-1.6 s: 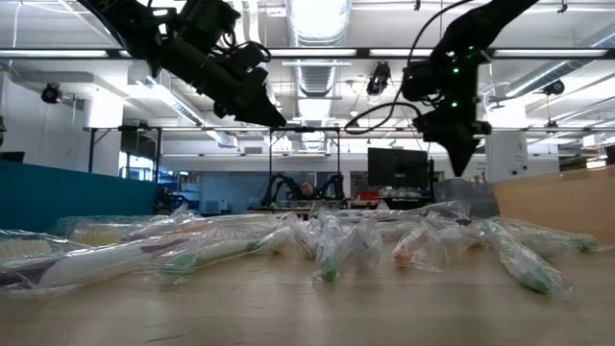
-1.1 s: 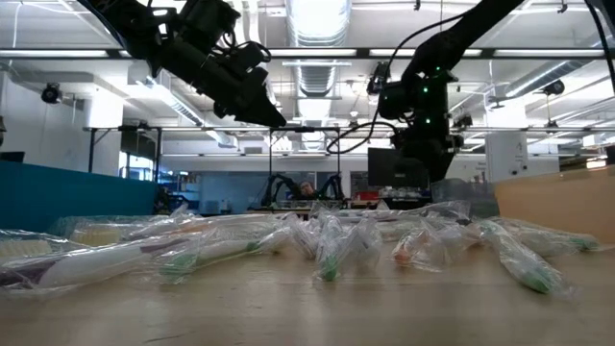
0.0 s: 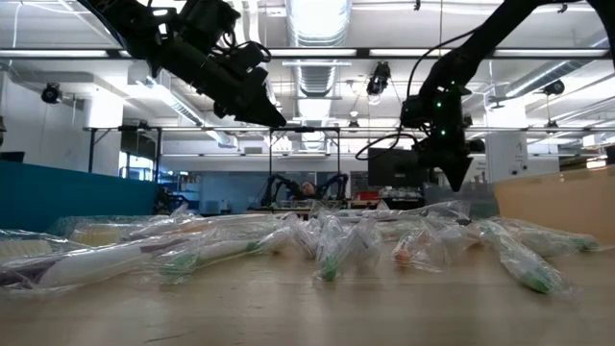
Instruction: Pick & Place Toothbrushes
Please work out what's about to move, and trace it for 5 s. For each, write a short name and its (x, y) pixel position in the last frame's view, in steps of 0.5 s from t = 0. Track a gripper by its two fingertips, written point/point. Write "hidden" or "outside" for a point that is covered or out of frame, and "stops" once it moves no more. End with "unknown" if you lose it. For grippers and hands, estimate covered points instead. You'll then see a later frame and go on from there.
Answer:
robot's right gripper: (457, 192)/(457, 192) (450, 184)/(450, 184) (439, 130)/(439, 130) (436, 90)/(436, 90) (418, 77)/(418, 77) (400, 50)/(400, 50) (388, 66)/(388, 66) (373, 114)/(373, 114) (358, 157)/(358, 157) (347, 186)/(350, 186) (337, 206)/(347, 208)

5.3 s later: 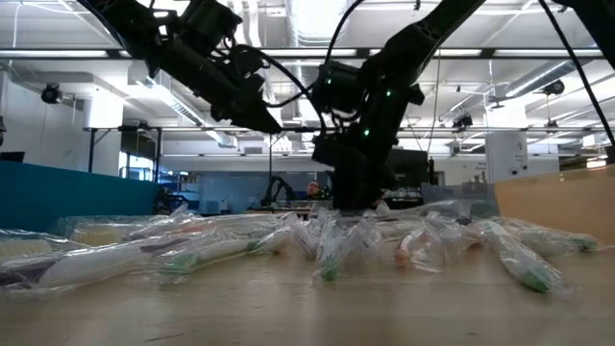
wrapped toothbrush: (357, 221) (354, 214) (341, 197) (332, 163) (366, 119) (437, 79) (509, 55) (563, 46) (611, 95) (603, 167) hidden
wrapped purple and white toothbrush: (406, 214) (406, 210) (392, 198) (355, 195) (335, 209) stops
robot's right gripper: (335, 227)/(345, 228) (342, 233)/(344, 233) (334, 195)/(335, 195) (312, 157)/(312, 157) (350, 94)/(351, 94) (422, 58)/(423, 59) (478, 65)/(478, 66) (524, 61)/(525, 62) (587, 110)/(588, 111) outside outside

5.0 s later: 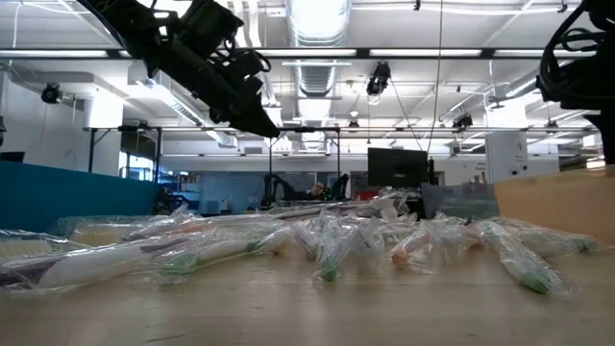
robot's right gripper: outside outside outside outside outside (533, 137)/(540, 139) (474, 96)/(475, 96) (432, 97)/(432, 97) (433, 63)/(433, 63) (447, 74)/(446, 74) (460, 92)/(460, 93)

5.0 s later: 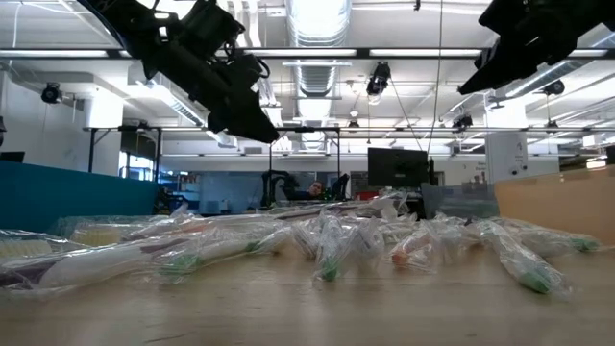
wrapped orange and white toothbrush: (190, 225) (190, 225) (190, 225) (190, 225) (190, 225) (190, 225) (190, 225) (203, 212) (222, 180) (183, 104) (75, 88)
robot's left gripper: (271, 140)/(276, 136) (242, 138)/(234, 140) (236, 145)/(221, 150) (226, 177)/(207, 181) (215, 198)/(192, 201) (208, 216)/(185, 217) (205, 229)/(183, 229) (199, 227)/(195, 227) (228, 169)/(225, 169) (190, 98)/(190, 97) (100, 82)/(100, 82)

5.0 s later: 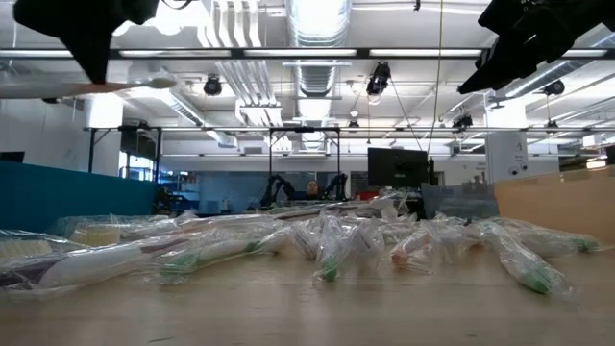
wrapped orange and white toothbrush: (75, 88) (13, 124) hidden hidden hidden hidden hidden hidden hidden hidden hidden
robot's left gripper: (100, 82)/(100, 82) (26, 116)/(26, 116) outside (20, 193)/(20, 193) (29, 203)/(32, 204) (21, 188)/(34, 188) (157, 130)/(164, 125) (224, 109)/(230, 104) (236, 142)/(241, 139) (245, 155)/(249, 154) (246, 154)/(250, 153)
robot's right gripper: (460, 92)/(460, 92) (460, 92)/(460, 92) (460, 92)/(460, 92) (460, 92)/(460, 92) (460, 92)/(460, 92) (460, 92)/(460, 92) (460, 92)/(460, 92) (460, 92)/(460, 92) (440, 75)/(440, 75) (421, 99)/(421, 99) (404, 98)/(402, 99)

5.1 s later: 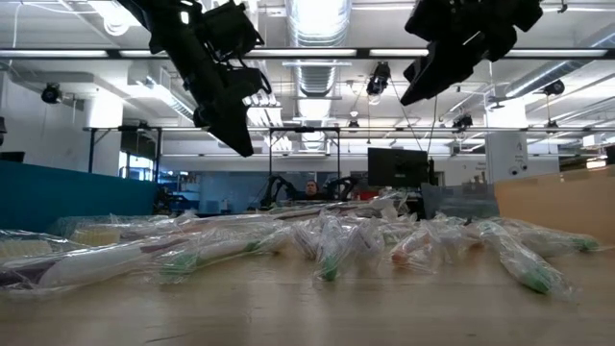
wrapped white toothbrush: (406, 231) (406, 231) (406, 231) (406, 231) (406, 231) (406, 232) (410, 224) (404, 187) (395, 144) (383, 108) (372, 105)
robot's left gripper: (246, 154)/(250, 153) (246, 154)/(250, 153) (245, 154)/(250, 153) (245, 154)/(250, 153) (245, 154)/(250, 153) (245, 154)/(250, 153) (245, 154)/(250, 153) (245, 154)/(250, 153) (245, 155)/(250, 153) (288, 141)/(292, 132) (322, 118)/(323, 102)
robot's right gripper: (407, 100)/(403, 103) (416, 104)/(404, 110) (408, 146)/(397, 148) (422, 202)/(407, 202) (409, 215)/(392, 213) (412, 240)/(400, 239) (406, 230)/(405, 230) (401, 172)/(399, 172) (406, 135)/(405, 134) (374, 112)/(374, 111) (353, 102)/(352, 101)

